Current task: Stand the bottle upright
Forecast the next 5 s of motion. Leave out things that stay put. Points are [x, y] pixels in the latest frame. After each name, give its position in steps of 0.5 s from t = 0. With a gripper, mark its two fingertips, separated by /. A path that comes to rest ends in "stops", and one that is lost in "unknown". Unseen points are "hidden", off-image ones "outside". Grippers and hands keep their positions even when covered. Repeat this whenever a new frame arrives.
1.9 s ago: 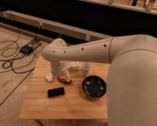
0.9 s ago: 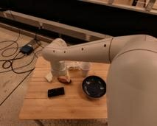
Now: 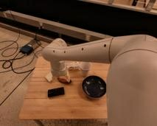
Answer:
robot's right gripper: [54, 83]/[70, 82] [54, 83]/[70, 82] [54, 83]/[70, 82] [60, 78]/[74, 76] [64, 72]/[77, 70] [63, 67]/[75, 67] [63, 65]/[75, 66] [65, 63]/[76, 66] [65, 63]/[75, 66] [65, 64]/[74, 68] [64, 64]/[73, 68]

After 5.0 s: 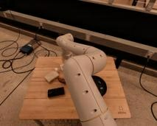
clear plastic bottle: [67, 66] [68, 66] [68, 66] [68, 67] [67, 65] [67, 59] [73, 55] [80, 54] [86, 57] [88, 58] [88, 58]
robot's right gripper: [64, 64]/[73, 68] [64, 65]/[73, 69] [65, 65]/[74, 69] [69, 66]/[71, 67] [69, 64]/[70, 65] [70, 59]/[71, 60] [74, 54]/[75, 54] [84, 56]/[85, 56] [90, 59]/[91, 60] [92, 60]/[92, 61] [92, 60]/[92, 61]

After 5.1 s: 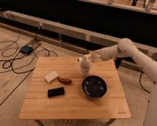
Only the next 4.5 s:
clear plastic bottle: [88, 58] [91, 56] [95, 55] [98, 56] [99, 58] [100, 60] [101, 61] [103, 62] [103, 62] [105, 63]
robot's right gripper: [92, 60]/[92, 61] [94, 60]/[94, 61] [97, 60]/[97, 61] [98, 62]/[98, 63] [100, 63]/[100, 63] [100, 65]/[100, 66] [101, 66]/[100, 67] [103, 65]/[100, 67] [106, 63]/[97, 70] [108, 63]/[97, 71]

